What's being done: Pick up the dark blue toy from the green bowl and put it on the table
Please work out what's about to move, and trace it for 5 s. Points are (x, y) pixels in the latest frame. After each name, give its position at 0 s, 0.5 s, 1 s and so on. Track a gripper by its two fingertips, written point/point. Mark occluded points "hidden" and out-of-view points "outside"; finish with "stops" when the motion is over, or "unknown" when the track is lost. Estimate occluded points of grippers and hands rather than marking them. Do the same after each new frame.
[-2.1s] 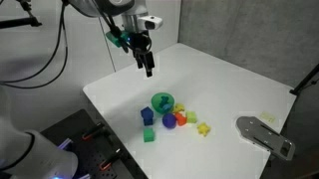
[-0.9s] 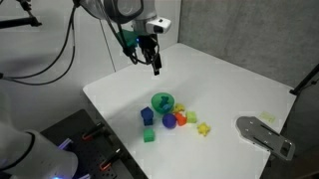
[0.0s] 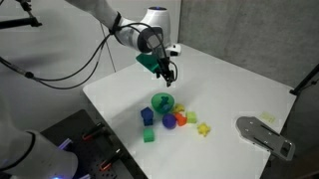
dark teal-blue toy: (164, 102) (164, 102) (164, 102) (164, 102) (164, 102) (164, 102) (164, 102) (164, 102) (164, 101) (164, 98) (163, 93)
gripper: (168, 86)/(159, 78) (170, 90)/(159, 84) (169, 92)/(159, 85) (169, 96)/(158, 91) (169, 99)/(157, 95) (169, 100)/(158, 97) (169, 102)/(157, 99) (169, 103)/(158, 100) (167, 102)/(162, 101) (168, 98)/(165, 97) (167, 93)/(164, 92)

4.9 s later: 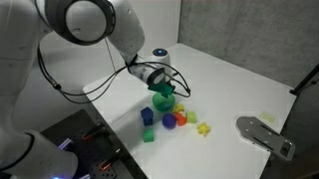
dark teal-blue toy: (163, 93) hidden hidden hidden hidden hidden hidden (184, 148) stops
gripper: (167, 94)/(164, 93) (170, 92)/(168, 91) (179, 98)/(176, 97) (187, 120)/(184, 118) (186, 144)/(183, 141) (186, 153)/(182, 149) (188, 150)/(178, 139) (184, 136)/(172, 125) (175, 120)/(163, 111) (163, 100)/(151, 92) (156, 83)/(144, 76)

